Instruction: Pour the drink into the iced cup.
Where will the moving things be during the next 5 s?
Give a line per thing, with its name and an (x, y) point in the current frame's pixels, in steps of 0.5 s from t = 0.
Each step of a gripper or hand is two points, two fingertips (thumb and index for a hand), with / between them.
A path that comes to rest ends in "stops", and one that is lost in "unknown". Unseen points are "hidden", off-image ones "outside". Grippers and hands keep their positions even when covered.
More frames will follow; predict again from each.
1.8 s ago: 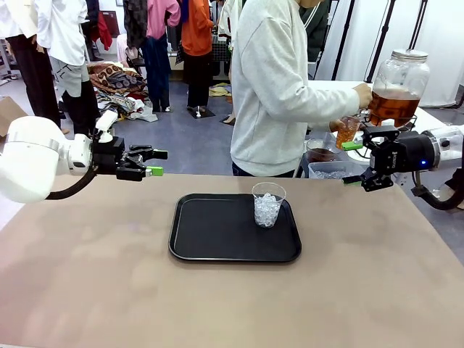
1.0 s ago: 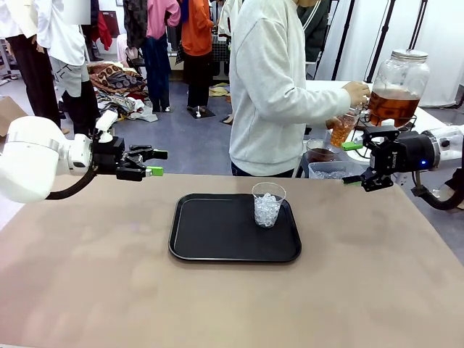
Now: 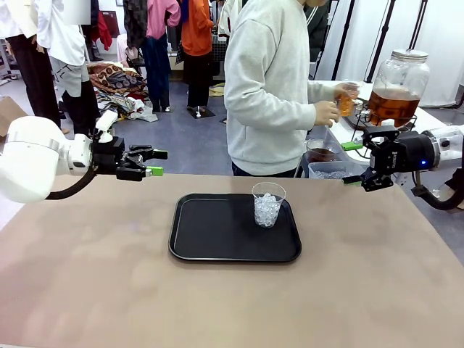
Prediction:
plastic cup of iced tea: (347, 99) (376, 101) hidden hidden hidden hidden hidden hidden hidden hidden hidden
hand on the left: (336, 110)/(339, 117) (322, 124)/(324, 130) (294, 137)/(295, 143) (267, 150)/(266, 157) (242, 162)/(240, 168) (229, 167)/(226, 172) (214, 170)/(210, 175) (197, 171)/(193, 177) (190, 172)/(186, 177) stops
hand on the right: (350, 94)/(358, 88) (368, 99)/(377, 94) (346, 119)/(354, 116) (323, 139)/(331, 138) (305, 156)/(312, 158) (306, 163)/(312, 166) (298, 167)/(300, 173) (283, 167)/(279, 180) (277, 169)/(272, 184) (275, 172)/(271, 186) (274, 172)/(271, 188)

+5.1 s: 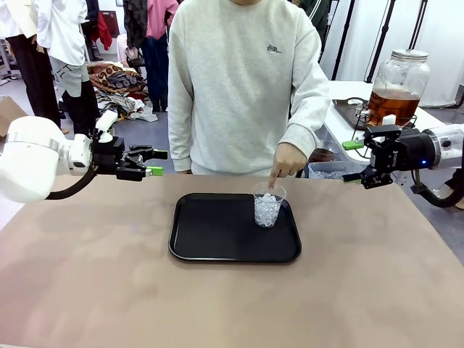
hand on the right: (274, 173)/(270, 189) (276, 173)/(272, 190) (277, 173)/(273, 190) (278, 172)/(275, 188) (278, 171)/(275, 186) (276, 170)/(274, 186) (276, 170)/(273, 186) (274, 169)/(271, 185) (277, 166)/(273, 183) (282, 153)/(277, 170) (289, 146)/(292, 154)
robot's right gripper: (344, 179)/(344, 147) (348, 165)/(356, 149) (348, 169)/(358, 159) (347, 168)/(357, 160) (332, 178)/(344, 186) (315, 183)/(320, 200) (315, 184)/(320, 200) (311, 184)/(316, 202) (296, 191)/(302, 211) (290, 196)/(297, 215) (283, 198)/(290, 216)

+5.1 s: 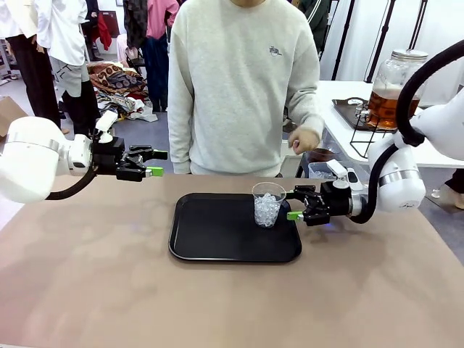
clear plastic cup with ice: (268, 205) (268, 205) (268, 205) (265, 204) (262, 203) (261, 202) (268, 190) (279, 168) (281, 162) stops
hand on the right: (290, 146)/(297, 152) (281, 167)/(284, 170) (276, 176)/(282, 179) (276, 176)/(282, 179) (276, 176)/(282, 178) (275, 175)/(281, 178) outside outside (281, 138)/(288, 141) (266, 119)/(275, 124) (262, 129)/(282, 132)
robot's right gripper: (282, 197)/(288, 215) (278, 195)/(283, 212) (271, 197)/(277, 214) (262, 196)/(266, 211) (256, 194)/(257, 209) (253, 196)/(253, 208) (258, 186)/(259, 196) (271, 160)/(273, 172) (271, 155)/(274, 168) stops

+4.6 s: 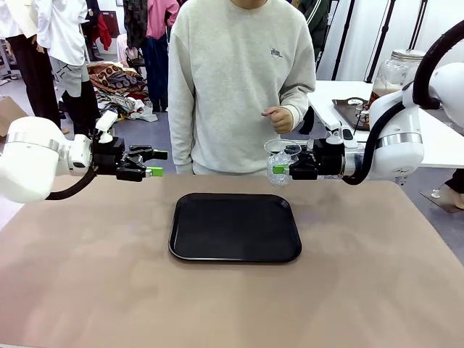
hand on the right: (262, 114)/(272, 120) (262, 133)/(284, 135) (262, 152)/(297, 150) (262, 151)/(297, 150) (263, 151)/(296, 149) (263, 151)/(294, 148) (261, 151)/(292, 146) (260, 151)/(290, 145) (259, 150)/(287, 144) (257, 150)/(285, 143) (258, 145)/(285, 139)
robot's right gripper: (271, 156)/(274, 168) (271, 156)/(274, 168) (271, 156)/(274, 168) (271, 156)/(274, 168) (271, 156)/(274, 168) (271, 156)/(274, 168) (273, 156)/(276, 170) (282, 158)/(286, 172) (300, 171)/(305, 186) (316, 177)/(321, 195) (316, 177)/(322, 195)

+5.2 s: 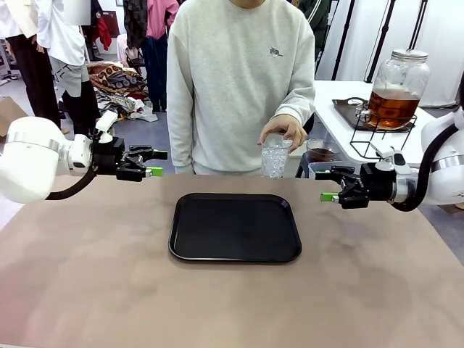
clear plastic cup with ice: (276, 155) (296, 138) (313, 134) (330, 133) (346, 133) stops
hand on the left: outside (220, 174)/(217, 181) (258, 155)/(257, 160) (306, 131)/(307, 134) (354, 107)/(358, 107) (364, 100)/(368, 100) stops
hand on the right: (259, 143)/(286, 138) (282, 125)/(310, 131) (302, 124)/(325, 129) (321, 127)/(337, 128) (341, 131)/(350, 128) (347, 132)/(354, 128) (346, 131)/(354, 128) (346, 130)/(354, 127) stops

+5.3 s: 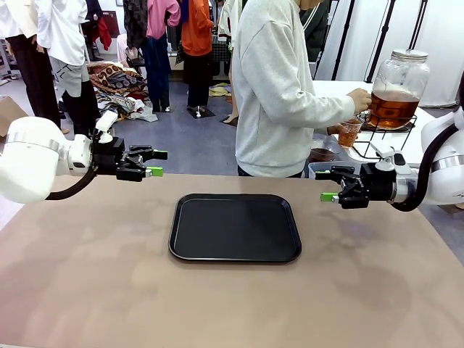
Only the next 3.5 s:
clear plastic cup with ice: (349, 133) (349, 132) (342, 133) (323, 116) (353, 98) (365, 100) stops
hand on the left: (367, 99)/(371, 99) (362, 101)/(366, 102) (361, 97)/(366, 100) (357, 104)/(361, 107) (331, 124)/(333, 130) (315, 137)/(314, 144) (301, 143)/(299, 150) (303, 144)/(299, 150)
hand on the right: (342, 130)/(352, 127) (343, 129)/(352, 126) (334, 130)/(344, 126) outside (362, 92)/(368, 88) (365, 98)/(371, 94) (342, 99)/(344, 93) outside

